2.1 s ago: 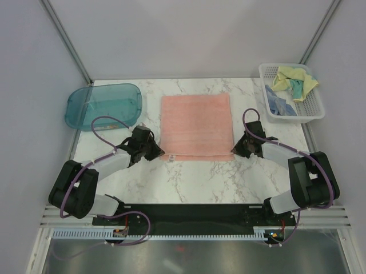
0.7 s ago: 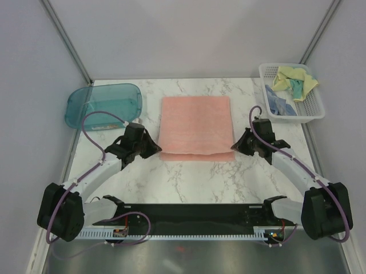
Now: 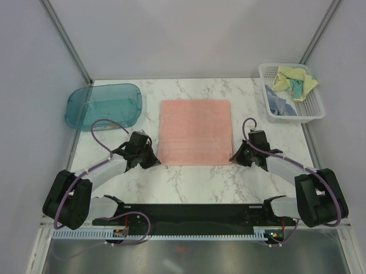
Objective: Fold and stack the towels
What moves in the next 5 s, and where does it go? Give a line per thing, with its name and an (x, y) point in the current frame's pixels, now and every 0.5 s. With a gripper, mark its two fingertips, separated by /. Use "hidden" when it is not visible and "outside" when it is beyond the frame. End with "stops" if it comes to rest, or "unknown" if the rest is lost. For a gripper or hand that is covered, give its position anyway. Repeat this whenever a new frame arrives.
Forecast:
pink towel: (196, 133) (196, 135) (196, 137) (196, 137) (196, 137) (196, 137) (196, 136) (196, 134) (197, 133) (197, 138) (197, 143)
robot's left gripper: (159, 162)/(159, 162) (159, 159)/(159, 159) (156, 169)/(163, 165) (153, 109)/(163, 106) (158, 101)/(168, 101) (161, 104)/(168, 106) (163, 106)/(167, 107) (166, 102)/(166, 102) (164, 99)/(164, 99) (163, 114)/(163, 114) (161, 119)/(161, 119)
robot's right gripper: (231, 160)/(231, 160) (235, 153)/(235, 153) (233, 163)/(237, 165) (224, 114)/(236, 115) (222, 105)/(233, 105) (225, 106)/(230, 106) (224, 106)/(226, 106) (224, 102)/(224, 102) (232, 98)/(232, 98) (235, 112)/(235, 112) (236, 124)/(236, 124)

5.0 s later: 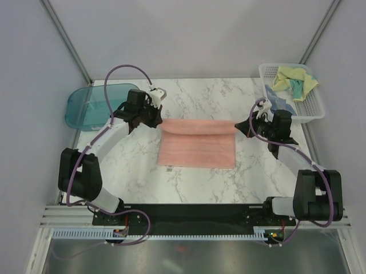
robot's left gripper: (161, 121)/(161, 121) (161, 131)/(161, 131) (161, 135)/(161, 135) (161, 138)/(161, 138) (161, 144)/(161, 144) (149, 142)/(160, 145) (161, 150)/(171, 150) (159, 164)/(169, 162) (153, 150)/(165, 146) (158, 152)/(170, 148) (167, 149)/(167, 149)
robot's right gripper: (236, 125)/(236, 125) (237, 135)/(237, 135) (237, 144)/(237, 144) (237, 150)/(237, 150) (236, 156)/(238, 156) (240, 151)/(245, 152) (228, 154)/(229, 155) (230, 151)/(231, 151) (225, 141)/(228, 142) (227, 157)/(228, 157) (227, 139)/(232, 141)

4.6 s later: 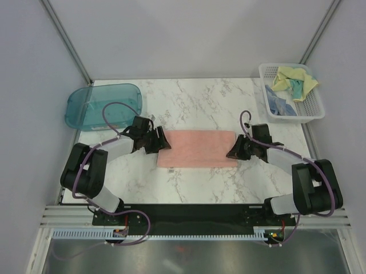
pink towel: (197, 149) (198, 146) (182, 128) (160, 115) (134, 104) (125, 103) (118, 105) (113, 106) (109, 107) (105, 108) (105, 108)
robot's left gripper: (160, 151)/(170, 147) (168, 144)/(168, 144) (159, 118)/(159, 118) (124, 96)/(124, 96) (104, 103)/(104, 103) (91, 104)/(91, 104) (88, 107)/(88, 107) (83, 106)/(83, 106) (83, 100)/(100, 96) (165, 104)/(184, 107) (168, 122)/(185, 127)
robot's right gripper: (227, 155)/(228, 156) (225, 135)/(235, 137) (225, 129)/(239, 132) (225, 128)/(239, 131) (224, 129)/(238, 131) (223, 131)/(237, 133) (222, 132)/(236, 134) (222, 131)/(236, 133) (228, 118)/(244, 122) (268, 74)/(287, 82) (288, 87)/(303, 94)

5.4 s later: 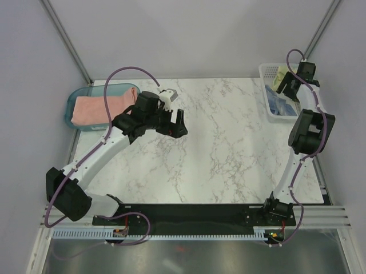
blue bear towel: (279, 103) (279, 103) (279, 103) (283, 61) (252, 95) (218, 143) (214, 155) (216, 157) (210, 158) (200, 158) (202, 135)
robot's left gripper: (171, 126)/(187, 132) (172, 128)/(187, 133) (172, 128)/(187, 133) (169, 124)/(185, 129) (157, 119)/(173, 124) (151, 135)/(168, 134) (166, 142)/(180, 141) (184, 142)/(194, 142) (195, 151)/(203, 151) (176, 156)/(182, 154) (179, 135)/(189, 134)
robot's right gripper: (280, 93)/(293, 99) (280, 101)/(295, 108) (277, 110)/(284, 112) (293, 63)/(293, 63) (258, 59)/(258, 59) (194, 151)/(194, 151) (211, 185)/(211, 185) (206, 183)/(211, 183) (215, 169)/(219, 170) (215, 160)/(220, 161) (210, 120)/(215, 121)

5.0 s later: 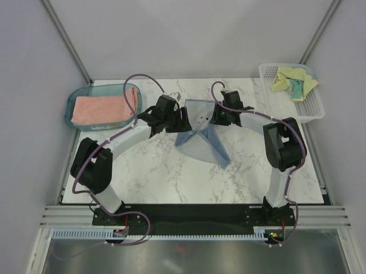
robot's left gripper: (181, 129)/(191, 129) (195, 132)/(203, 135) (191, 134)/(200, 136) (189, 134)/(198, 136) (185, 123)/(194, 126) (195, 125)/(200, 129) (196, 129)/(201, 133) (198, 130)/(202, 133) (198, 132)/(202, 134) (198, 135)/(201, 137) (198, 136)/(200, 137)
robot's right gripper: (211, 122)/(216, 123) (220, 148)/(226, 149) (217, 165)/(223, 163) (220, 169)/(224, 168) (221, 163)/(221, 163) (222, 156)/(222, 156) stops

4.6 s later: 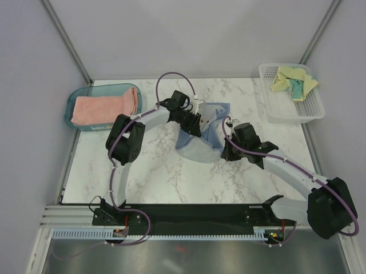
blue bear towel: (203, 133) (203, 133) (203, 132) (203, 123) (202, 111) (207, 142) (188, 137) (192, 124) (192, 132) (193, 139) (192, 142)
robot's left gripper: (198, 135)/(201, 137) (198, 136)/(201, 138) (201, 139)/(201, 139) (193, 111)/(193, 111) (168, 92)/(168, 92) (172, 95)/(172, 95) (170, 88)/(170, 88) (175, 76)/(175, 76) (173, 106)/(173, 106) (170, 118)/(170, 118) (170, 136)/(170, 136)
robot's right gripper: (222, 156)/(222, 156) (222, 156)/(222, 156) (222, 156)/(222, 156) (222, 122)/(222, 122) (235, 101)/(235, 101) (232, 96)/(232, 96) (208, 96)/(208, 96) (214, 80)/(214, 80) (217, 107)/(217, 107) (217, 131)/(217, 131) (216, 149)/(216, 149)

